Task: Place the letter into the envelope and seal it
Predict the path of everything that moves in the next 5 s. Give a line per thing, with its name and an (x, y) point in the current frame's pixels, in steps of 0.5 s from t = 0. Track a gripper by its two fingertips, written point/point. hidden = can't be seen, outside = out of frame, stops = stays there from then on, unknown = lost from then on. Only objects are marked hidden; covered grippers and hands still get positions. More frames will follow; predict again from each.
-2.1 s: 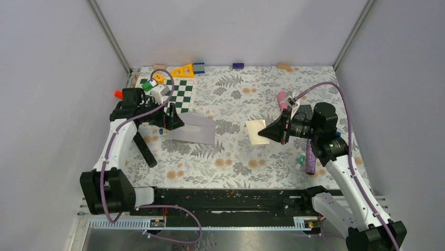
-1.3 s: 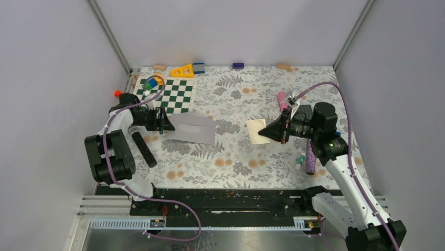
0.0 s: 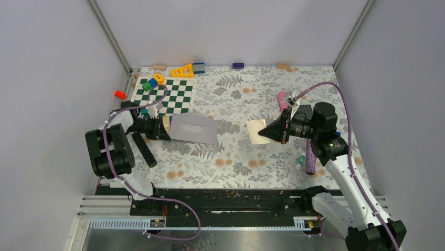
grey-lilac envelope: (194, 129) (197, 130) (200, 130) (200, 130) (202, 131) (209, 131) (216, 132) (224, 132) (234, 133) (239, 133) (239, 133)
cream folded letter: (257, 132) (257, 132) (257, 132) (258, 132) (259, 133) (259, 133) (259, 133) (261, 131) (264, 127) stops
robot's left gripper: (169, 139)/(171, 139) (171, 138)/(171, 138) (173, 123)/(186, 128) (175, 121)/(192, 126) (176, 124)/(193, 128) (180, 125)/(196, 128) (189, 125)/(205, 129) (219, 118)/(233, 126) (215, 113)/(229, 121) (210, 118)/(224, 126) (199, 120)/(213, 128)
robot's right gripper: (259, 132)/(259, 132) (259, 132)/(259, 132) (259, 131)/(259, 131) (260, 132)/(260, 132) (260, 132)/(260, 132) (260, 132)/(260, 132) (260, 132)/(260, 132) (263, 129)/(263, 129) (266, 124)/(266, 124) stops

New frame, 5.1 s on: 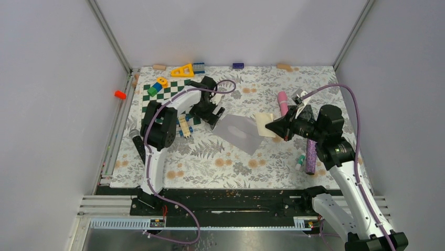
cream folded letter: (266, 125) (266, 125) (266, 125) (269, 122) (272, 119) (275, 117) (267, 117) (258, 118) (255, 122) (253, 127) (255, 128)
robot's left gripper: (198, 121)/(212, 129) (196, 124)/(210, 132) (210, 120)/(223, 131) (204, 120)/(214, 135) (209, 106)/(220, 121) (216, 100)/(229, 113) (212, 116)/(228, 119) (222, 132)/(236, 129) (227, 132)/(240, 127) stops
robot's right gripper: (266, 124)/(266, 124) (266, 125)/(266, 125) (266, 124)/(266, 124) (267, 122)/(267, 122) (277, 115)/(277, 115) (276, 118)/(276, 118) (262, 117)/(262, 117) (257, 118)/(257, 118) (255, 122)/(255, 122) (254, 127)/(254, 127) (259, 129)/(259, 129)

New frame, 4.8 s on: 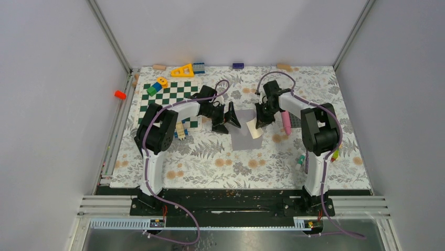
robot's left gripper: (229, 133)/(241, 127) (233, 131)/(245, 125) (237, 132)/(249, 126) stops

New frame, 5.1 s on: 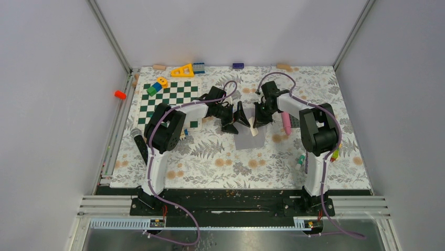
robot's right gripper: (254, 127)/(254, 127) (251, 128)/(251, 128) (251, 129)/(255, 129) (252, 130)/(256, 130) (251, 130)/(255, 130) (252, 129)/(256, 129) (251, 128)/(255, 128) (250, 128)/(254, 128) (250, 128)/(254, 128) (250, 128)/(254, 128) (256, 113)/(266, 113)

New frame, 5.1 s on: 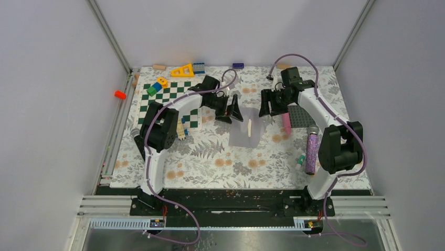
green and white glue stick: (300, 162) (300, 162) (300, 162) hidden hidden hidden hidden (258, 132) (252, 138) stops
robot's left gripper: (232, 123)/(243, 120) (226, 128)/(236, 132) (223, 123)/(233, 131) (224, 126)/(233, 135) (224, 126)/(232, 135) (224, 127)/(232, 135) (225, 121)/(233, 131) (238, 108)/(245, 119) (244, 119)/(250, 128) (247, 124)/(250, 129) (248, 129)/(249, 131)
robot's right gripper: (260, 116)/(270, 115) (297, 146)/(312, 137) (300, 160)/(310, 149) (303, 166)/(298, 148) (300, 165)/(292, 149) (300, 164)/(295, 155) (287, 151)/(286, 147) (252, 132)/(252, 129) (248, 135)/(249, 133) stops

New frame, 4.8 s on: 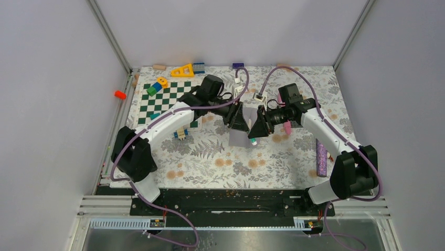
green and white glue stick: (252, 140) (252, 140) (252, 141) (252, 141) (250, 136) (247, 125) (243, 118) (239, 110) (238, 109) stops
robot's left gripper: (248, 127)/(250, 130) (248, 129)/(250, 132) (248, 129)/(250, 132) (248, 130)/(249, 131) (249, 127)/(249, 128) (241, 117)/(242, 118) (234, 109)/(235, 109) (231, 105)/(232, 104) (231, 104)/(231, 104) (229, 103)/(230, 103) (217, 97)/(218, 96)
robot's right gripper: (248, 137)/(249, 134) (248, 137)/(249, 135) (248, 138)/(249, 136) (248, 139)/(249, 137) (248, 141)/(249, 134) (247, 135)/(249, 130) (244, 112)/(244, 109) (242, 109)/(243, 109) (240, 110)/(241, 110) (240, 109)/(240, 109) (244, 108)/(244, 108)

